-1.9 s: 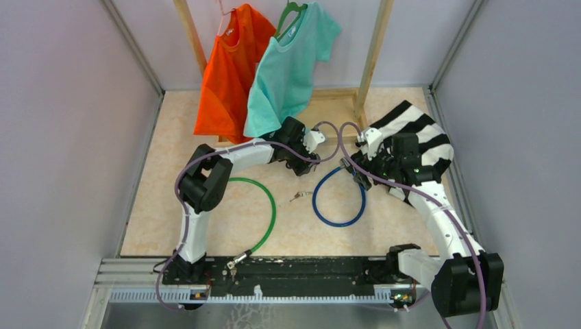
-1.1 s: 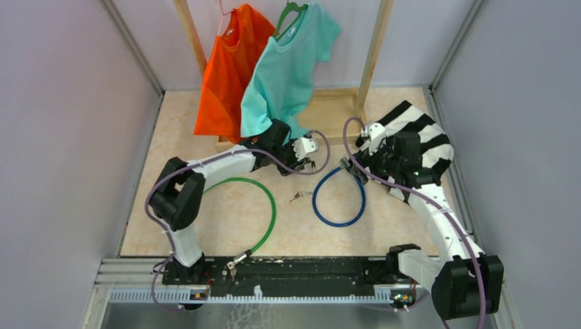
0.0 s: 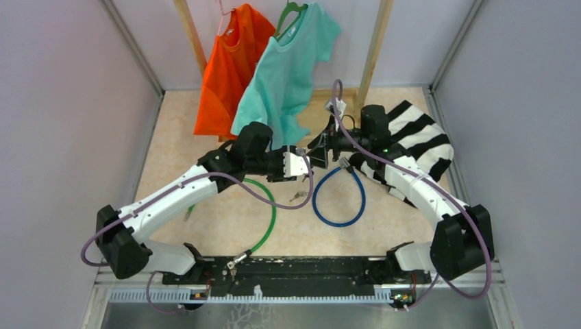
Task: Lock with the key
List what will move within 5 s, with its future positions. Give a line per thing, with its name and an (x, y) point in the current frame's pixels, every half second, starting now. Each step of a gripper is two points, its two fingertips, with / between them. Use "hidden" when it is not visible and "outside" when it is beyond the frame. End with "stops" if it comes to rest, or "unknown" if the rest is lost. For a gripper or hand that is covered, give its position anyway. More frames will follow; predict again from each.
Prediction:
robot's left gripper: (297, 161)/(297, 174) (298, 159)/(298, 171) (299, 157)/(299, 169) (300, 156)/(301, 169) (295, 141)/(300, 165) (301, 147)/(303, 166) (307, 156)/(308, 164) (308, 164)/(308, 164) (304, 171)/(304, 171) stops
robot's right gripper: (300, 159)/(307, 146) (297, 165)/(302, 156) (296, 163)/(298, 160) (300, 163)/(302, 160) (315, 153)/(317, 149) (318, 152)/(320, 148) (318, 150)/(318, 146) (318, 153)/(319, 148) (317, 167)/(317, 158) (314, 177)/(315, 162) (311, 170)/(312, 159)

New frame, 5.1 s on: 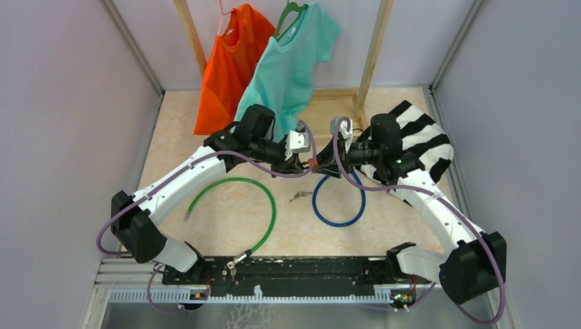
orange padlock: (311, 164) (313, 162) (317, 156) (322, 150) (322, 150) (322, 151) (322, 153) stops
robot's left gripper: (304, 172)/(304, 172) (304, 171)/(304, 171) (302, 150)/(303, 167) (306, 145)/(307, 157) (309, 150)/(308, 159) (310, 154)/(310, 154) (310, 157)/(310, 157) (311, 160)/(311, 160) (311, 163)/(311, 163) (310, 158)/(310, 158) (313, 158)/(313, 158)
robot's right gripper: (311, 169)/(312, 160) (311, 167)/(311, 161) (321, 159)/(322, 154) (323, 156)/(324, 150) (323, 155)/(323, 149) (322, 155)/(323, 149) (321, 158)/(322, 151) (320, 159)/(321, 153) (319, 161)/(320, 155) stops

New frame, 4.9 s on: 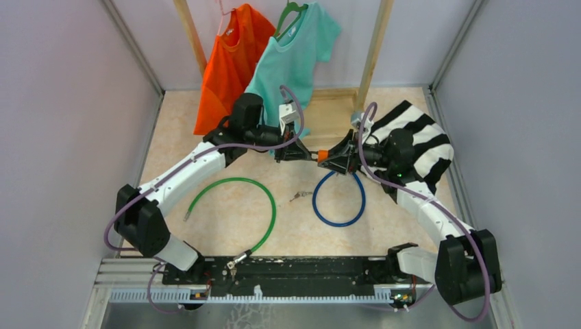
orange padlock: (320, 156) (319, 158) (319, 161) (319, 164) (319, 164) (319, 165) (319, 166) (319, 167) (320, 172) stops
robot's left gripper: (313, 157)/(313, 157) (314, 159)/(314, 159) (311, 163)/(311, 163) (311, 166)/(311, 166) (312, 166)/(312, 166) (312, 166)/(312, 166) (313, 167)/(313, 167) (314, 167)/(314, 167) (315, 171)/(315, 171) stops
robot's right gripper: (317, 162)/(318, 157) (317, 166)/(318, 161) (316, 168)/(316, 163) (316, 171)/(316, 166) (316, 172)/(316, 167) (315, 172)/(316, 167) (316, 172)/(316, 168) (316, 172)/(316, 168) (318, 176)/(320, 167) (328, 177)/(332, 161) (334, 185)/(336, 175)

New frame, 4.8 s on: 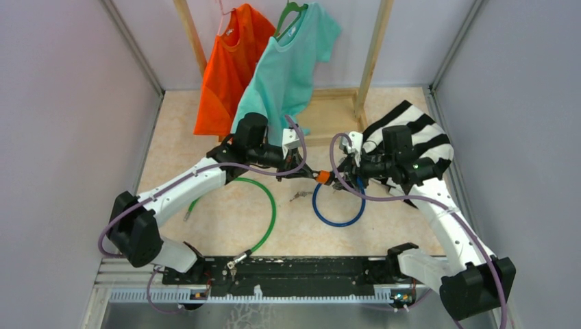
orange padlock: (321, 176) (321, 176) (319, 173) (302, 173) (294, 180) (292, 176) (282, 175) (277, 176) stops
black-headed padlock keys: (338, 185) (340, 187) (344, 184) (352, 184) (349, 185) (348, 186) (344, 187) (318, 188) (288, 183) (276, 188) (278, 186)
robot's left gripper: (313, 175)/(313, 175) (313, 174)/(313, 174) (308, 169)/(308, 169) (292, 172)/(292, 172) (288, 180)/(288, 180) (287, 173)/(287, 173) (274, 173)/(274, 173) (267, 177)/(270, 177) (260, 174)/(268, 177) (236, 174)/(248, 179) (224, 173)/(238, 182)
robot's right gripper: (333, 184)/(336, 170) (333, 180)/(333, 179) (345, 178)/(345, 177) (347, 178)/(347, 178) (345, 180)/(345, 180) (344, 181)/(344, 180) (340, 182)/(340, 181) (309, 186)/(309, 186) (280, 178)/(280, 177) (268, 183)/(268, 183) (272, 187)/(274, 184)

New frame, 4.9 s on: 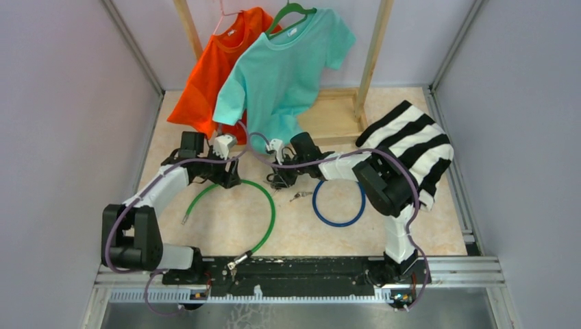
green cable lock: (237, 216) (237, 216) (237, 216) (238, 217) (242, 222) (246, 211) (267, 207) (281, 209) (291, 212) (294, 221) (294, 221)
robot's left gripper: (226, 173)/(240, 181) (205, 175)/(221, 186) (195, 188)/(206, 196) (198, 193)/(202, 196) (207, 201)/(207, 201) (210, 183)/(210, 183) (239, 167)/(239, 167) (269, 161)/(269, 161) (277, 165)/(277, 165) (275, 169)/(275, 170) (261, 190)/(263, 206)
robot's right gripper: (271, 186)/(272, 183) (275, 182)/(278, 172) (289, 188)/(291, 176) (291, 188)/(293, 176) (290, 195)/(290, 182) (282, 213)/(280, 199) (289, 176)/(291, 161) (287, 172)/(290, 156) (284, 176)/(286, 167) (291, 168)/(291, 168) (297, 180)/(302, 170)

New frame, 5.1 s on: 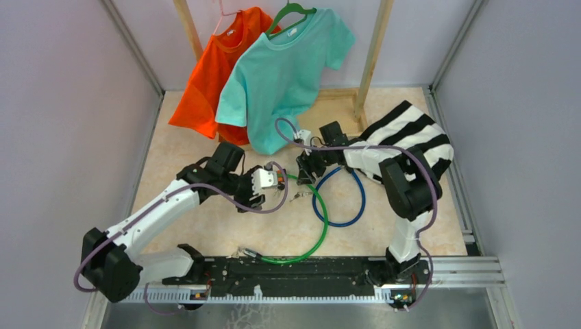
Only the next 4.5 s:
green cable lock: (294, 221) (294, 221) (295, 215) (298, 204) (310, 191) (318, 179) (319, 179) (318, 179) (318, 182) (318, 195)
robot's left gripper: (260, 191)/(262, 208) (258, 193)/(259, 212) (256, 195)/(257, 215) (256, 203)/(256, 225) (264, 208)/(263, 229) (271, 206)/(270, 226) (271, 195)/(269, 216) (268, 205)/(267, 213) (265, 197)/(265, 202) (269, 189)/(269, 194)
robot's right gripper: (297, 182)/(303, 173) (295, 182)/(298, 177) (295, 181)/(295, 181) (301, 158)/(301, 157) (328, 147)/(329, 146) (339, 139)/(340, 138) (336, 143)/(337, 142) (336, 144)/(337, 143) (336, 155)/(337, 153) (331, 178)/(332, 176)

